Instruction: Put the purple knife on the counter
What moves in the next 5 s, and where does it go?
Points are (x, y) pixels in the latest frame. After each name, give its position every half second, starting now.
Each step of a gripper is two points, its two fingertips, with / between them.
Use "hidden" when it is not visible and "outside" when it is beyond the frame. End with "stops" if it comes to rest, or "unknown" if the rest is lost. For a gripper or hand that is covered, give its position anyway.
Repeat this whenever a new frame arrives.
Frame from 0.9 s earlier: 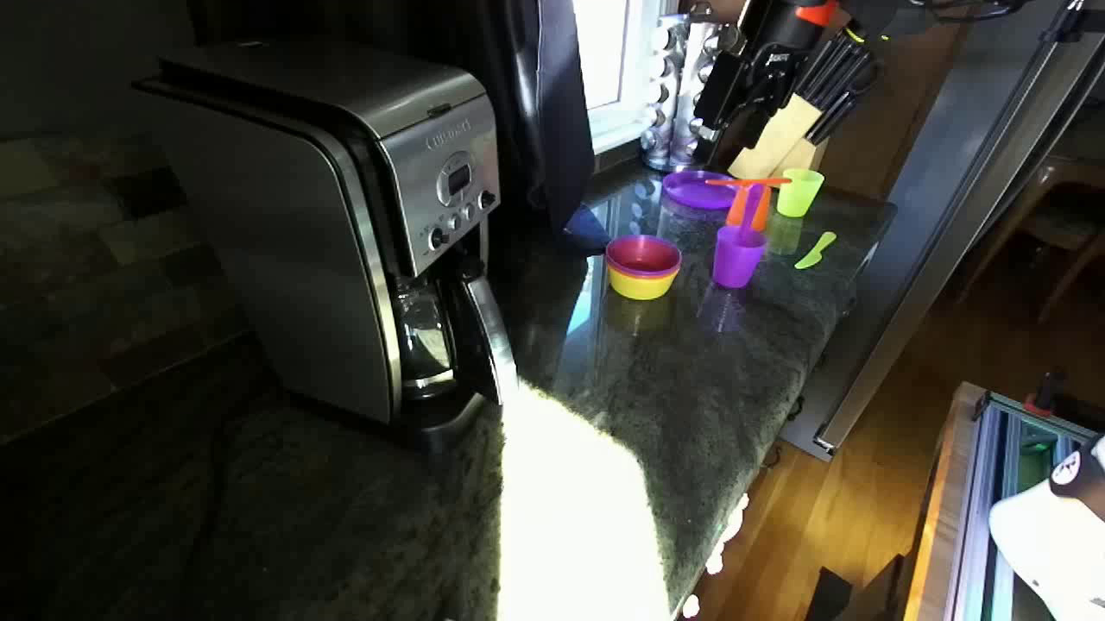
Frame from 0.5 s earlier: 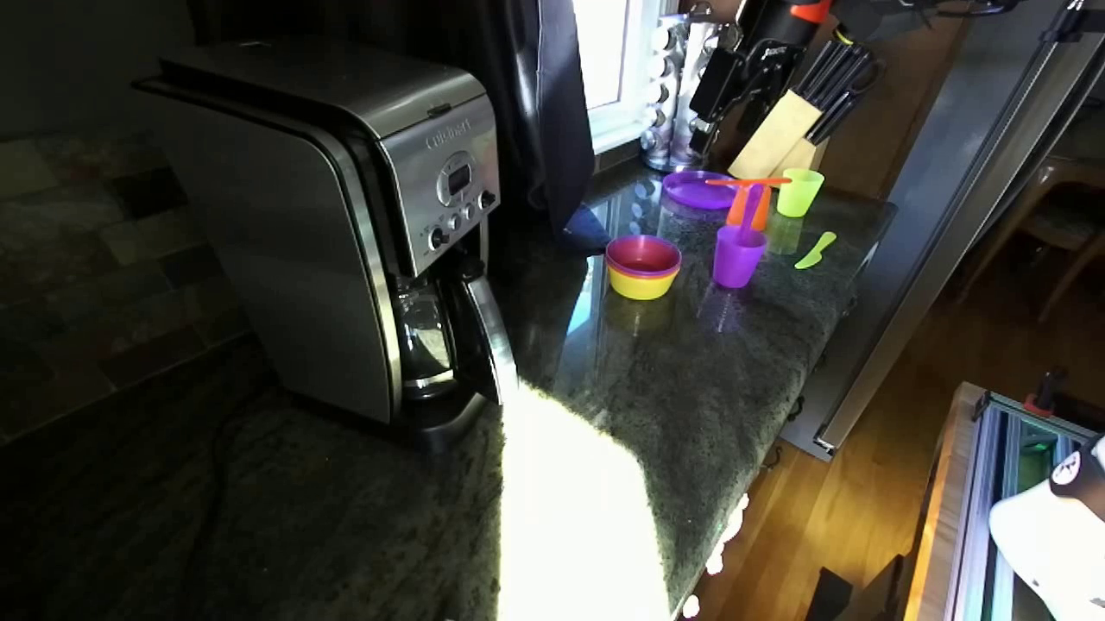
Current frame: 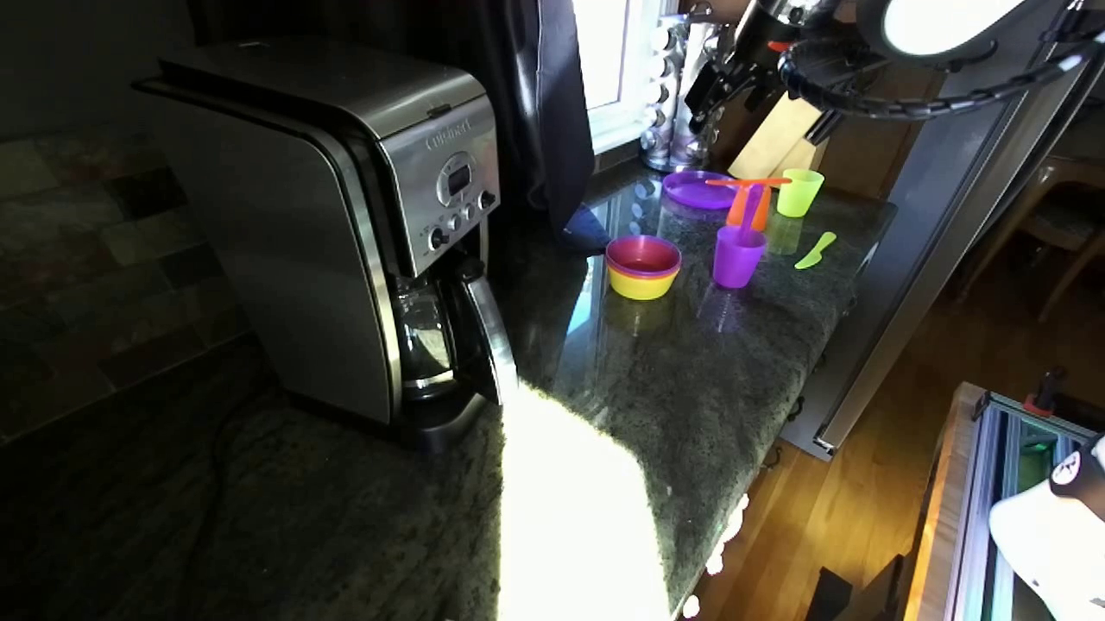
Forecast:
purple plastic knife: (744, 233) (744, 233) (744, 233) (744, 233) (744, 233) (744, 233) (744, 233) (746, 231) (746, 219) (756, 177) (754, 166)
gripper: (745, 109)/(695, 128) (795, 126)/(735, 145) (807, 134)/(744, 150) (807, 158)/(745, 167) (789, 187)/(731, 193) (787, 197)/(730, 201) (772, 202)/(737, 204) (755, 202)/(740, 203) (754, 175)/(739, 176) (768, 117)/(753, 118) (776, 100)/(760, 100)

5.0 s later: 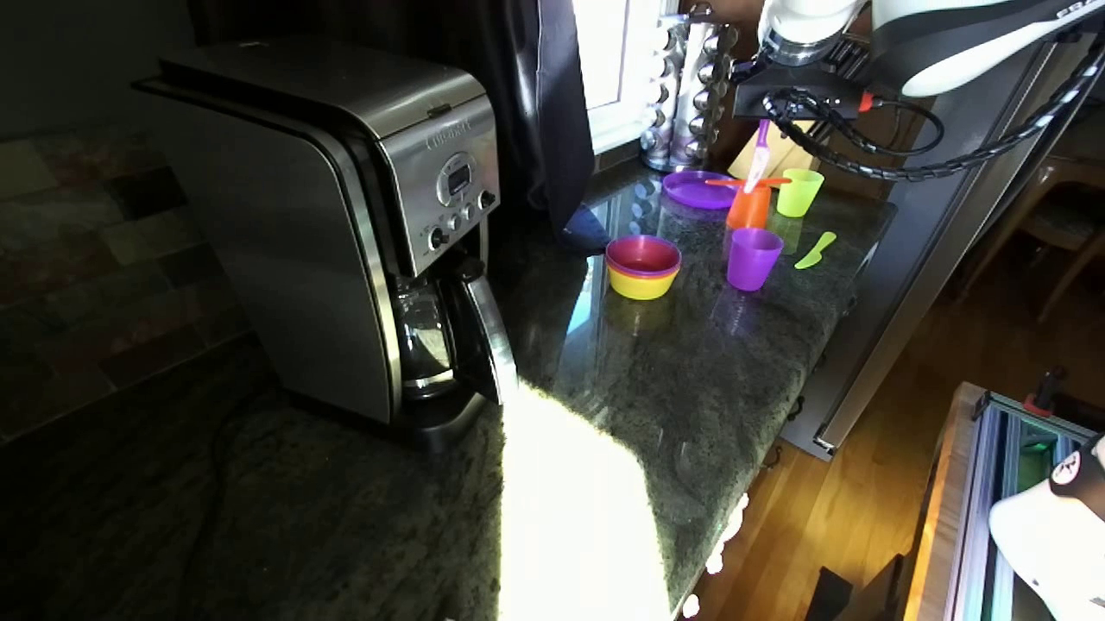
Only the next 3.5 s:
purple plastic knife: (754, 166) (743, 186) (726, 208) (723, 228) (717, 239) (711, 247) stops
gripper: (776, 100)/(760, 100) (764, 156)/(749, 153) (753, 180)/(740, 176) (758, 206)/(748, 200) (755, 220)/(742, 212) (757, 214)/(725, 195) (777, 170)/(728, 157) (816, 129)/(759, 126)

